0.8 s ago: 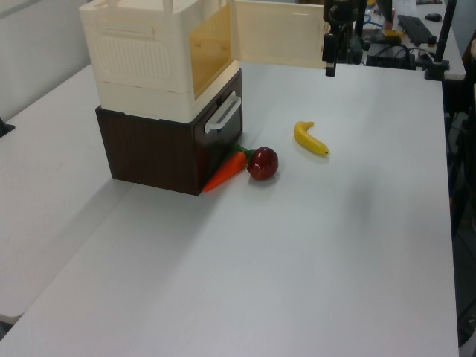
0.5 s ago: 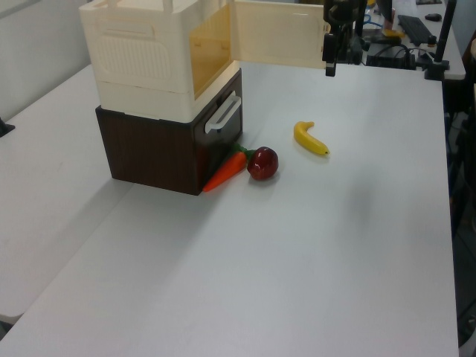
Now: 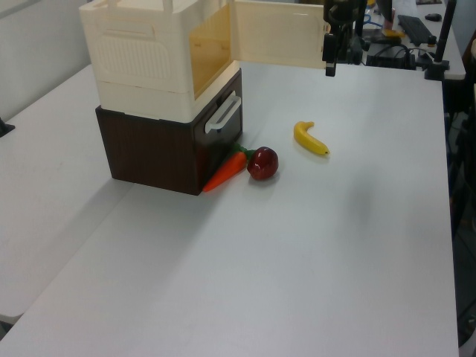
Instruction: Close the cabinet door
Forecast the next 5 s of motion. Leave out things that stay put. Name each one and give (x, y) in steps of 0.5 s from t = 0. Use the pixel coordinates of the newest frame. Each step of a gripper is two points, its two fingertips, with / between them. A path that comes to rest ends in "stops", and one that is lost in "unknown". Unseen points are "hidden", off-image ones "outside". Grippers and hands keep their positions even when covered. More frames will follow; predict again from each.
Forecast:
cream cabinet door with copper handle: (281, 34) (281, 34) (281, 34) (281, 34) (281, 34) (281, 35) (275, 39) (256, 47) (228, 51) (213, 51) (213, 51)
gripper: (341, 61)/(330, 77) (339, 67)/(332, 78) (335, 74)/(335, 74) (328, 47)/(328, 47) outside (318, 6)/(318, 6) (299, 16)/(299, 16) (270, 23)/(270, 23) (234, 36)/(233, 36) (214, 31)/(214, 31) (227, 50)/(226, 50)

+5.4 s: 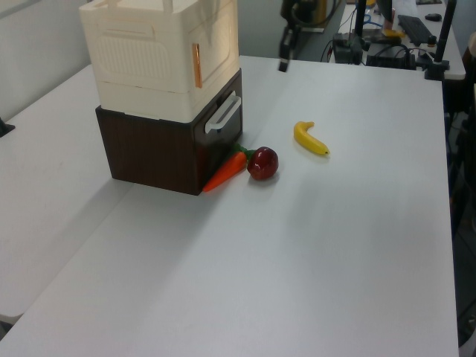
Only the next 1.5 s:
gripper: (281, 71)/(281, 71) (328, 79)/(328, 79) (339, 73)/(334, 83) (342, 61)/(334, 77)

